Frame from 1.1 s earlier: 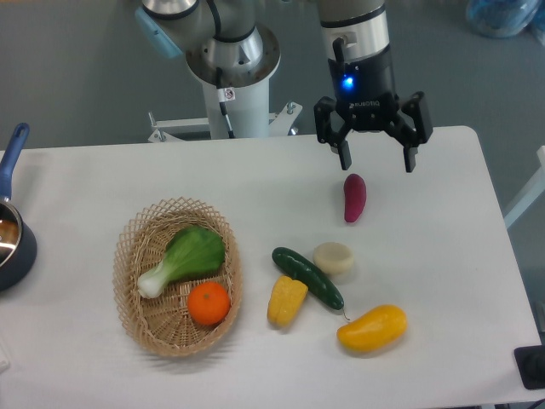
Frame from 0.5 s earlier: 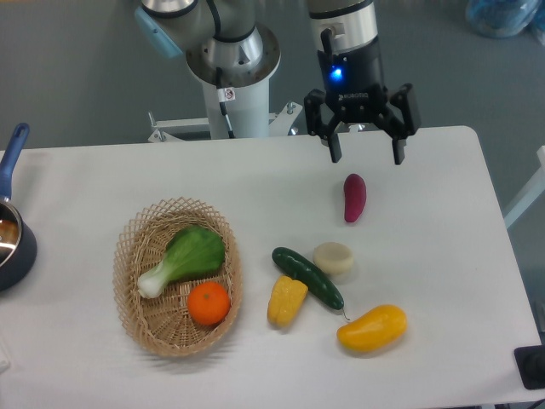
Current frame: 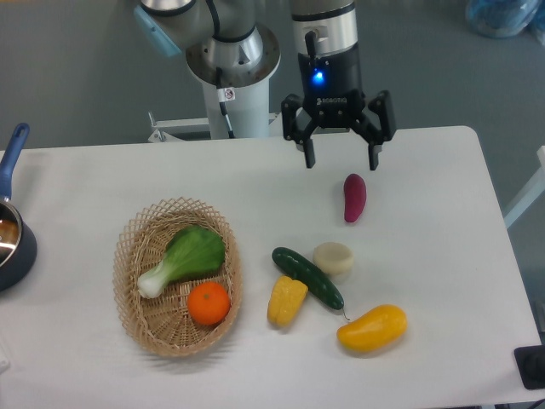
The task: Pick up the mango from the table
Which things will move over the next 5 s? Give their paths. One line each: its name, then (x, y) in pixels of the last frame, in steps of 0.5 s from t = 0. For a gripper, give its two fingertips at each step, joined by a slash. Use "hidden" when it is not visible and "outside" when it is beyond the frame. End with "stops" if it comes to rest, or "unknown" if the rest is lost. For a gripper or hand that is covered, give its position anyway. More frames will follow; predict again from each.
gripper: (372, 167)/(315, 165) (357, 194)/(298, 192) (390, 235)/(331, 231) (402, 298)/(354, 272) (410, 318)/(370, 287) (422, 319)/(385, 287) (418, 327)/(381, 295) (409, 333)/(374, 299) (404, 336)/(371, 302) (405, 340)/(371, 306) (400, 339)/(369, 308)

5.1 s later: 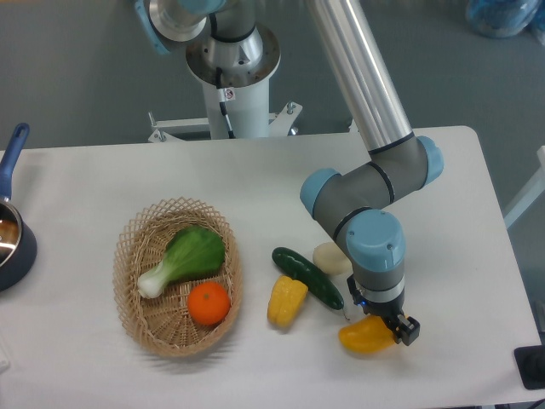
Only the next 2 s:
yellow mango: (371, 332) (371, 334) (373, 334) (376, 336) (369, 310)
gripper: (399, 337)/(370, 310) (398, 336)/(374, 315) (398, 335)/(376, 315) (406, 335)/(375, 319) (395, 305)/(354, 295)

